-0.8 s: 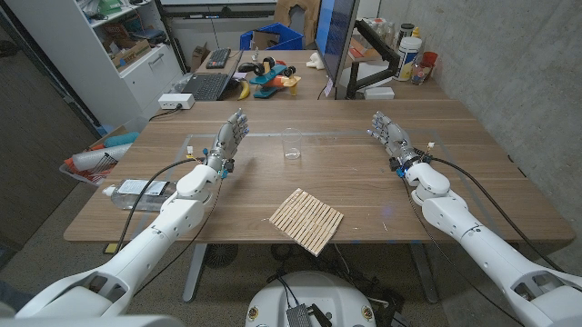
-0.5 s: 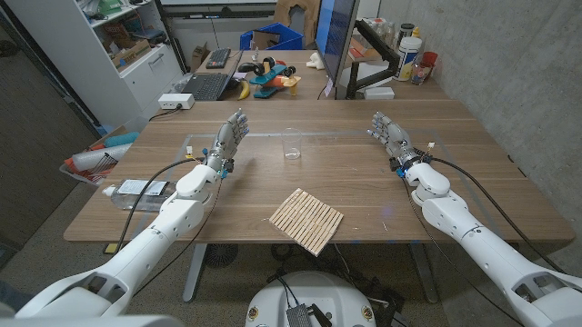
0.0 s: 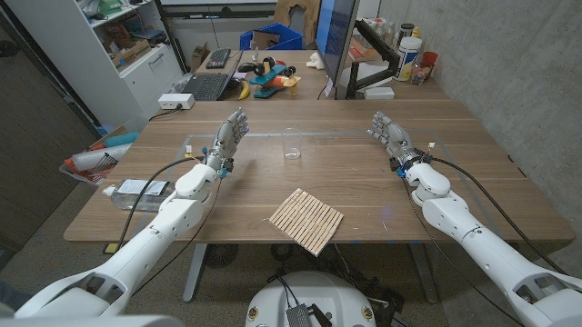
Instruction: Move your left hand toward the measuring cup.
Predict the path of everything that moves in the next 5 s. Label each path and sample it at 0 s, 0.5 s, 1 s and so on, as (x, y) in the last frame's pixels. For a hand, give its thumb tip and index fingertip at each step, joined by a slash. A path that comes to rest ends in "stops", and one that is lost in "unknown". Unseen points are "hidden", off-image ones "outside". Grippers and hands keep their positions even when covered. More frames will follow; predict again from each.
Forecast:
left robot hand: (240, 108)/(245, 114) (243, 107)/(246, 113) (245, 105)/(248, 111) (248, 102)/(250, 109) (251, 101)/(251, 106) (256, 99)/(254, 103) (260, 97)/(257, 100) (266, 95)/(262, 97) (272, 94)/(267, 93) (279, 94)/(273, 91) (284, 96)/(276, 91)

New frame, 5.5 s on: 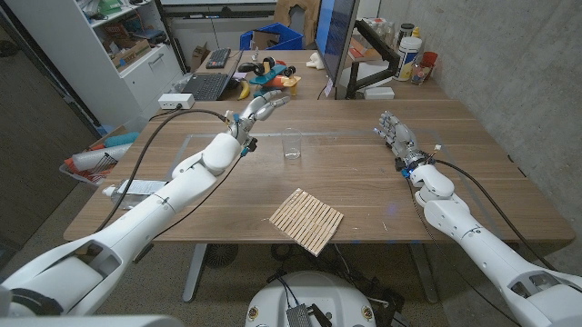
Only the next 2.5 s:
left robot hand: (289, 98)/(280, 92) (293, 102)/(284, 93) (297, 105)/(287, 95) (300, 109)/(291, 96) (302, 113)/(292, 100) (302, 118)/(293, 103)

